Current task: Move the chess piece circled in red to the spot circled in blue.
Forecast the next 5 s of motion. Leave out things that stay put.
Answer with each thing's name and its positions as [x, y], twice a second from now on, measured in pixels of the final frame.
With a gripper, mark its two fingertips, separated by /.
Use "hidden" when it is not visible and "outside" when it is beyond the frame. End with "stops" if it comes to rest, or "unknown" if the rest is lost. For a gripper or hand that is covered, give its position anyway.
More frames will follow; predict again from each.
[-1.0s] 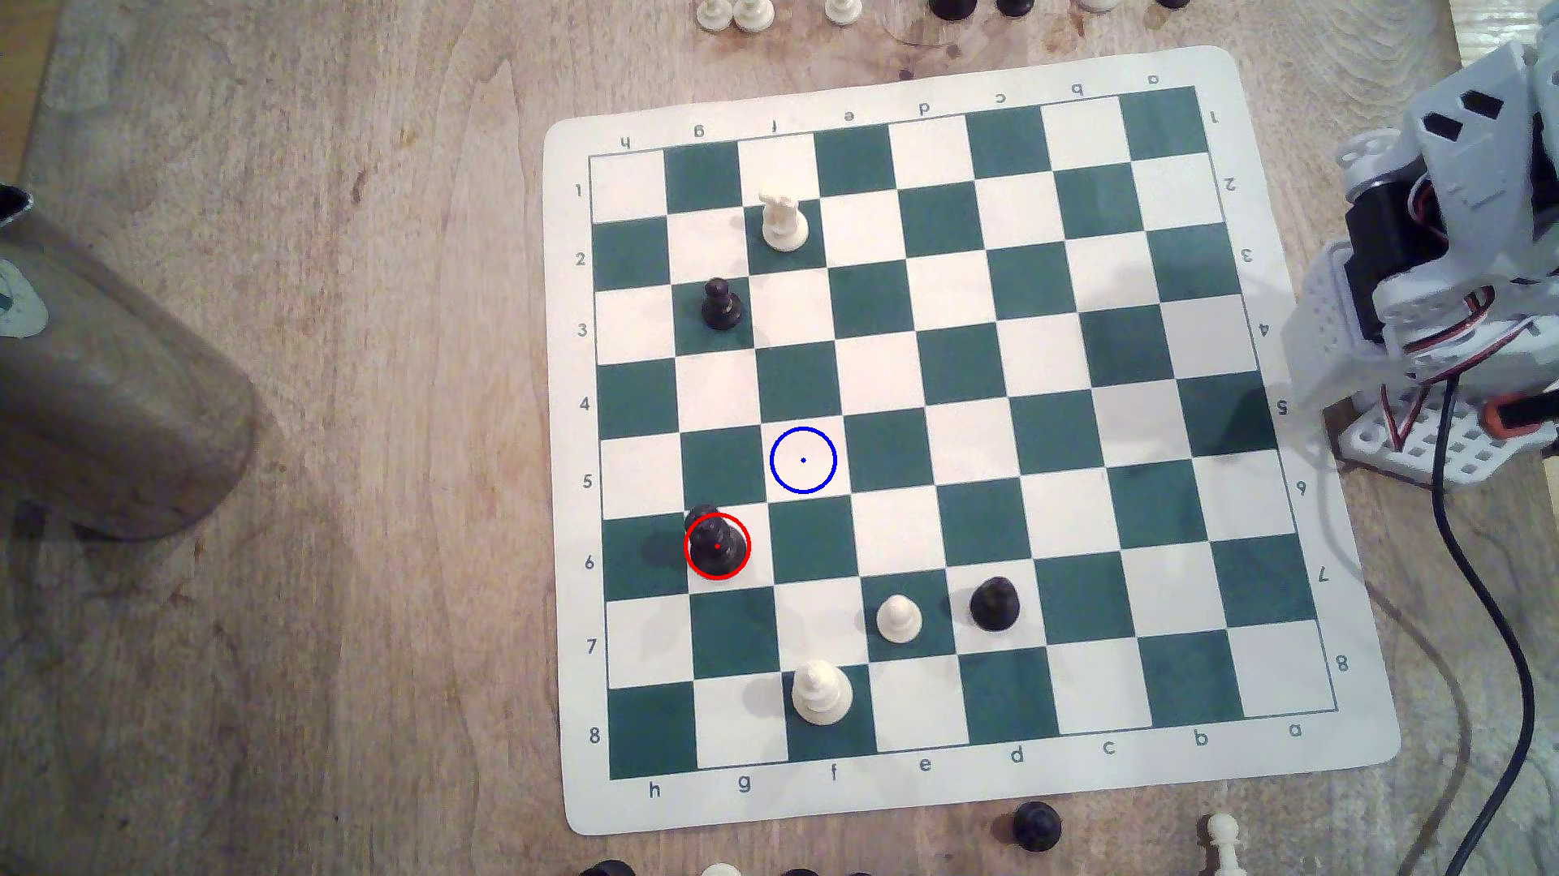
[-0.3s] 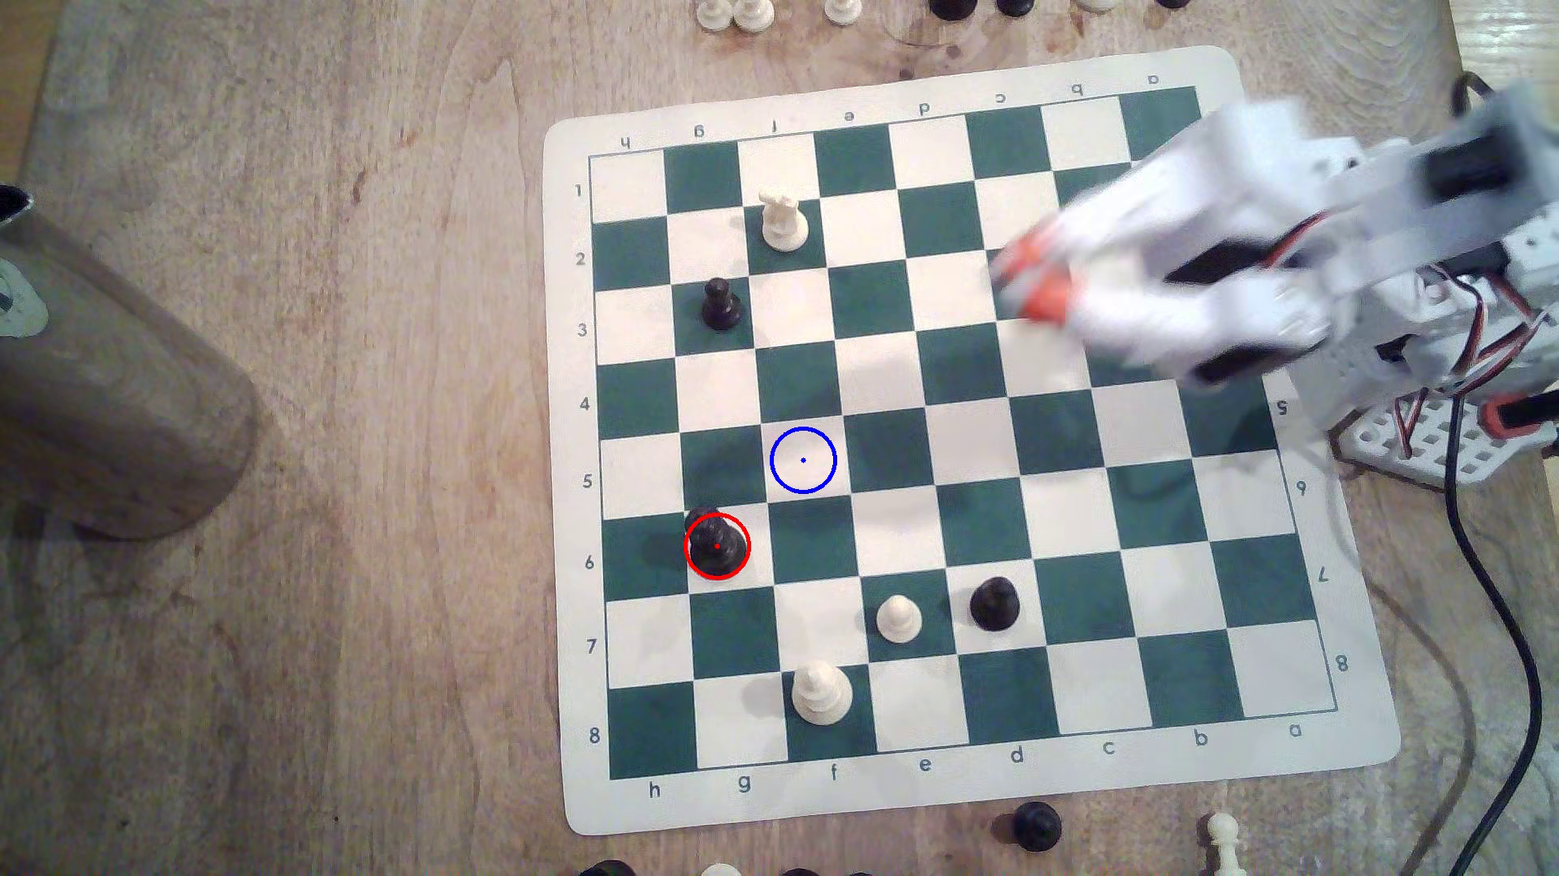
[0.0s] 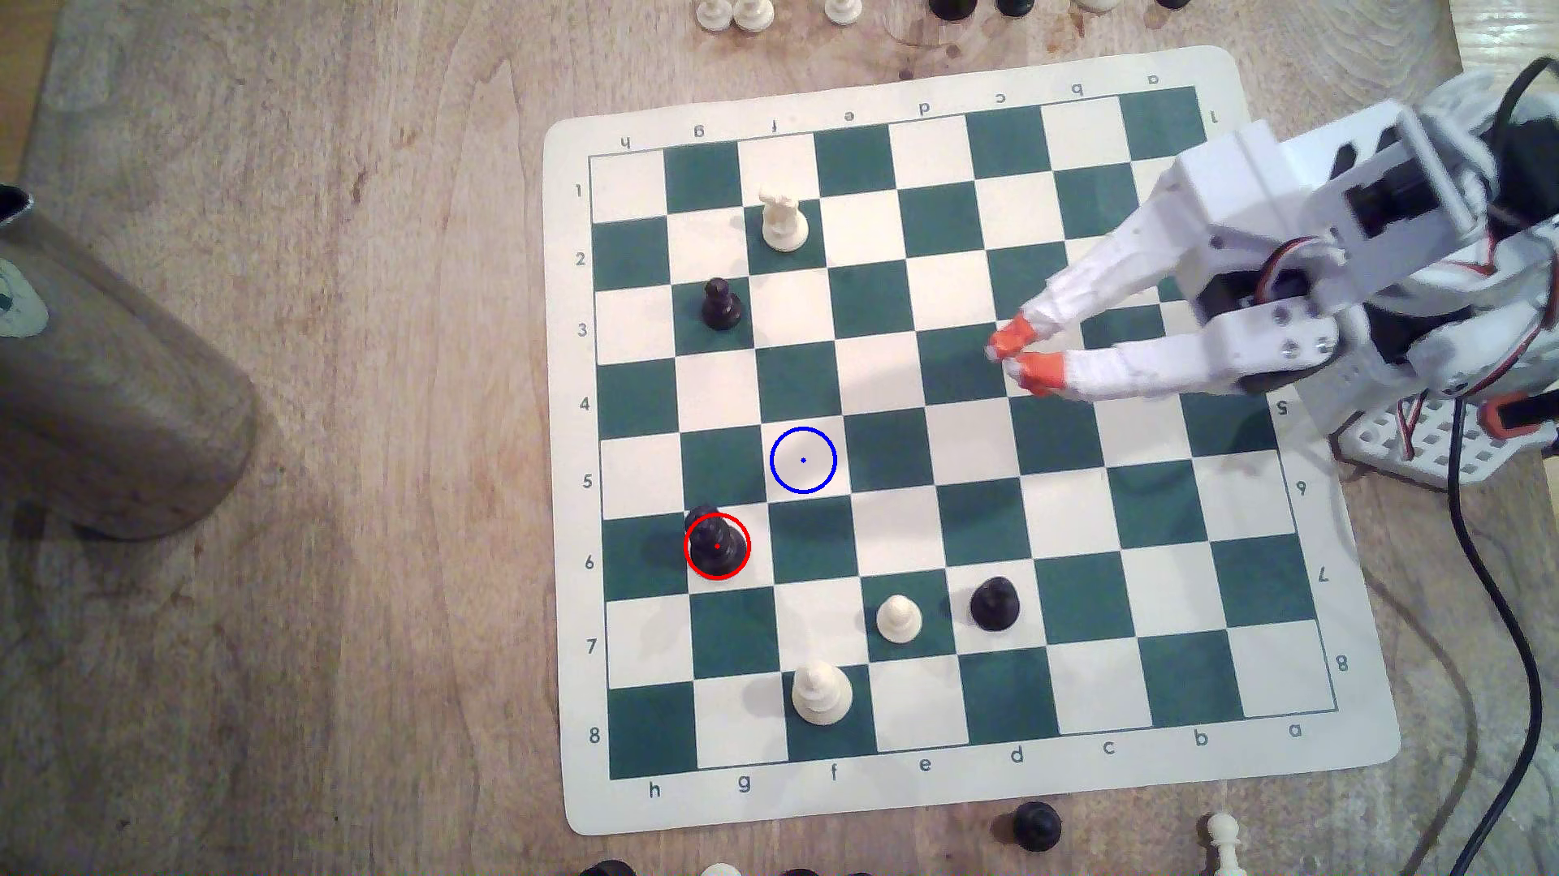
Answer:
large black chess piece: [716, 543] [716, 543] [716, 543] [716, 543] [716, 543] [716, 543] [716, 543] [701, 533] [753, 472] [785, 446] [799, 441]
gripper: [1006, 364]/[1006, 365] [981, 422]/[1012, 475] [837, 486]/[864, 533] [732, 486]/[752, 528] [719, 494]/[738, 535] [694, 509]/[713, 552] [688, 532]/[698, 553] [689, 529]/[697, 549] [730, 444]/[737, 465] [763, 420]/[770, 440] [775, 415]/[781, 435]

